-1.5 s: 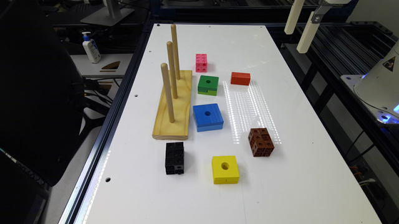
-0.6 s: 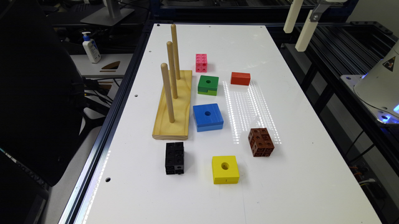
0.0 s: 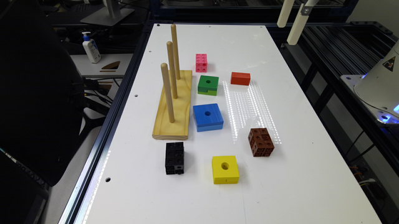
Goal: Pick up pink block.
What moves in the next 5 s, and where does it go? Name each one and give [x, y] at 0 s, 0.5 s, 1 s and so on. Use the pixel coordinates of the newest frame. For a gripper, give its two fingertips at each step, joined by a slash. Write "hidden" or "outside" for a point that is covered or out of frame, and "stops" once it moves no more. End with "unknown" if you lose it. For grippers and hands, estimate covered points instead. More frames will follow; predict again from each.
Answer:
robot gripper: [292, 44]/[281, 26] [277, 41]/[269, 25] [263, 39]/[256, 23] [254, 37]/[248, 22] [248, 32]/[243, 17] [237, 29]/[233, 15] [230, 27]/[227, 13] [224, 25]/[222, 11] [221, 23]/[219, 10] [219, 27]/[217, 14] [216, 33]/[215, 20]

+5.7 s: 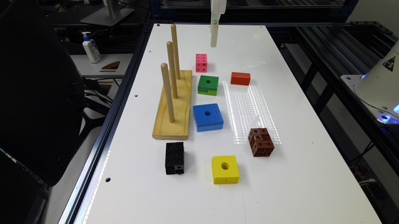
robot gripper: [213, 46]/[212, 32] [212, 52]/[211, 38] [205, 56]/[204, 41] [200, 59]/[200, 44] [199, 64]/[199, 49] [199, 68]/[199, 52] [199, 69]/[199, 53] [198, 70]/[199, 54] [199, 71]/[199, 56] [200, 73]/[200, 60] [200, 71]/[200, 61]

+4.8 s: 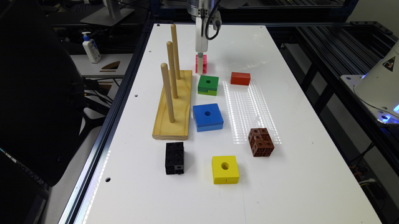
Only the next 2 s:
pink block: [201, 64] [201, 60] [200, 56] [200, 51] [201, 40]
robot gripper: [200, 73]/[200, 63] [200, 69]/[200, 59] [199, 65]/[200, 56] [199, 60]/[200, 51] [199, 50]/[200, 41]

